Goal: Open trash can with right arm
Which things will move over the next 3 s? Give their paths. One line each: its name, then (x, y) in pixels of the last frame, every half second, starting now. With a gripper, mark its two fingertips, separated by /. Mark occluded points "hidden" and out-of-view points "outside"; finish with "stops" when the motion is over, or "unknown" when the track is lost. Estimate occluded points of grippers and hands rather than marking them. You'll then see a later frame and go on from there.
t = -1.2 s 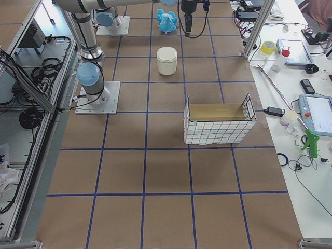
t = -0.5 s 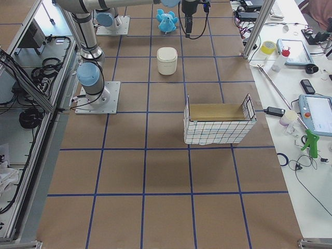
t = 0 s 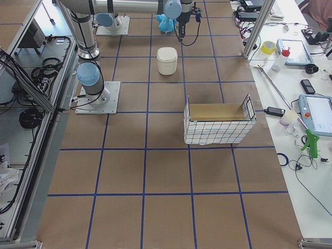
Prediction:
cream trash can lid: (167, 53) (167, 53) (167, 53) (167, 53) (167, 50) (167, 47) (167, 45)
black robot gripper: (181, 42)/(181, 41) (175, 47)/(175, 46) (169, 53)/(169, 52) (167, 55)/(167, 54) (173, 48)/(173, 47) (178, 41)/(178, 40) (182, 36)/(182, 35)

